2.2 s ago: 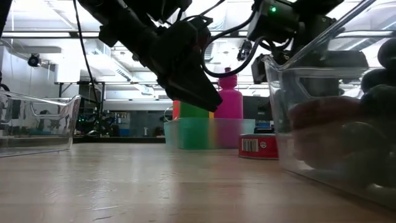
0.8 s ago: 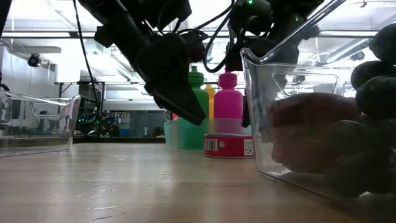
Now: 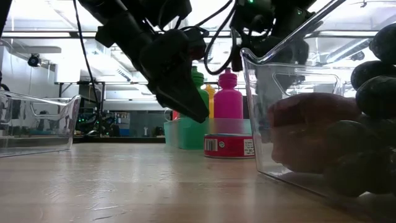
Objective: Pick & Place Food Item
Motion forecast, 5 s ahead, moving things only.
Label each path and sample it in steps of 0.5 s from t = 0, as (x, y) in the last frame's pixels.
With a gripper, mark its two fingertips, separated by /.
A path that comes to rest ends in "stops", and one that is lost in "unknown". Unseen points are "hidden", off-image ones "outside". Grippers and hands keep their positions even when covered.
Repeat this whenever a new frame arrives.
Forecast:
red tuna can: (231, 146) (231, 146) (227, 146) (207, 146) (203, 146) (200, 146) (188, 146) (177, 146) stops
robot's left gripper: (204, 119)/(206, 115) (208, 115)/(212, 111) (208, 116)/(212, 112) (186, 132)/(187, 132) (181, 134)/(182, 134) (181, 134)/(181, 134) (178, 135)/(179, 136) (180, 122)/(180, 121) (161, 105)/(158, 101) (152, 127)/(145, 126) (153, 134)/(146, 134)
robot's right gripper: (258, 120)/(257, 123) (264, 137)/(263, 139) (258, 137)/(255, 141) (229, 123)/(226, 127) (235, 128)/(234, 131) (232, 140)/(230, 143) (214, 148)/(213, 151) (210, 145)/(210, 148) (209, 145)/(208, 148) (205, 142)/(204, 145) (205, 142)/(205, 146)

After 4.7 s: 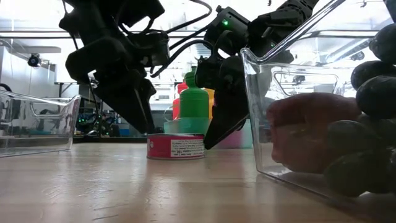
red tuna can: (176, 146) (174, 146) (172, 146) (165, 146) (158, 146) (157, 146) (160, 146) (163, 146) (164, 146) (160, 145) (156, 144)
robot's left gripper: (153, 133)/(145, 133) (153, 134)/(145, 135) (152, 135)/(144, 136) (144, 146)/(135, 148) (148, 115)/(140, 114) (134, 125)/(125, 125) (132, 135)/(122, 136) (135, 137)/(125, 138) stops
robot's right gripper: (205, 142)/(205, 146) (202, 140)/(202, 144) (198, 136)/(198, 141) (178, 114)/(179, 120) (177, 109)/(177, 116) (194, 128)/(194, 133) (200, 137)/(200, 142) (191, 131)/(192, 137) (193, 158)/(194, 161) (189, 148)/(189, 152) (177, 138)/(178, 142)

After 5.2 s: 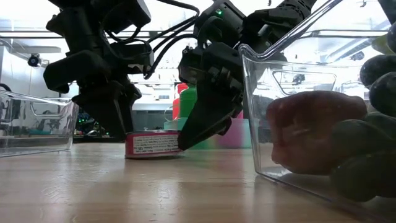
red tuna can: (155, 144) (155, 138) (157, 135) (155, 128) (153, 129) (155, 129) stops
robot's left gripper: (135, 138)/(125, 139) (134, 138)/(124, 139) (135, 137)/(125, 138) (141, 133)/(131, 134) (140, 134)/(130, 135) (137, 74)/(127, 62) (161, 34)/(156, 19) (164, 23)/(158, 11) (164, 24)/(159, 13) (163, 37)/(160, 26) (153, 67)/(150, 58)
robot's right gripper: (176, 135)/(177, 140) (176, 119)/(177, 126) (174, 110)/(175, 117) (158, 89)/(159, 97) (158, 90)/(159, 98) (182, 83)/(181, 92) (201, 43)/(197, 57) (200, 33)/(196, 47) (197, 37)/(194, 49) (166, 47)/(164, 61) (145, 47)/(144, 60)

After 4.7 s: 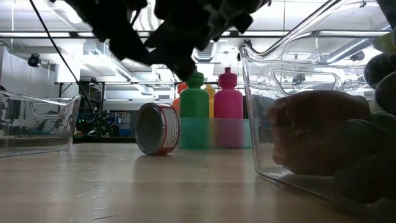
robot's left gripper: (153, 62)/(149, 53) (156, 62)/(153, 51) (153, 36)/(149, 21) (131, 60)/(126, 50) (125, 71)/(120, 62) (142, 53)/(133, 48) (153, 31)/(145, 26) (147, 37)/(136, 31) (144, 58)/(132, 51) (140, 65)/(128, 58) (146, 62)/(134, 55)
robot's right gripper: (150, 39)/(148, 53) (146, 53)/(147, 66) (168, 81)/(170, 91) (170, 46)/(171, 57) outside outside outside/(271, 8) (275, 7)/(271, 18) (275, 12)/(270, 22) stops

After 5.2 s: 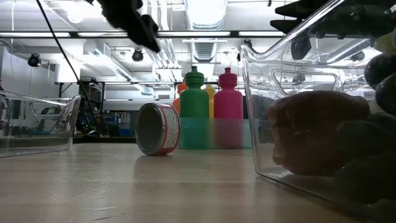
red tuna can: (157, 129) (157, 129) (157, 129) (157, 129) (155, 129) (156, 128) (147, 81) (91, 42) (47, 57) (29, 93) (14, 122)
robot's left gripper: (158, 52)/(149, 44) (177, 29)/(171, 16) (176, 51)/(162, 38) (171, 110)/(148, 107) (167, 132)/(151, 133) (164, 132)/(158, 132) (159, 93)/(155, 90) (96, 46)/(99, 40) (32, 67)/(43, 65) (20, 118)/(33, 116) (6, 130)/(27, 128)

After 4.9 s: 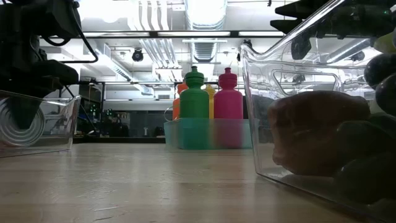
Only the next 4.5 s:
red tuna can: (15, 121) (13, 123) (10, 124) (11, 125) (13, 125) (12, 125) (15, 124) (33, 124) (54, 125) (56, 126)
clear plastic bin: (36, 125) (36, 125) (36, 125) (36, 125) (36, 125) (36, 125) (38, 124) (45, 123) (52, 121) (50, 123)
gold tin with white label: hidden hidden hidden hidden hidden hidden hidden (9, 151) (18, 154) (21, 154)
robot's left gripper: (9, 130)/(24, 128) outside/(37, 127) (32, 82)/(63, 71) (76, 48)/(92, 22) (48, 45)/(75, 3) outside outside (3, 138)/(52, 124) (22, 137)/(65, 124) (28, 123)/(70, 106)

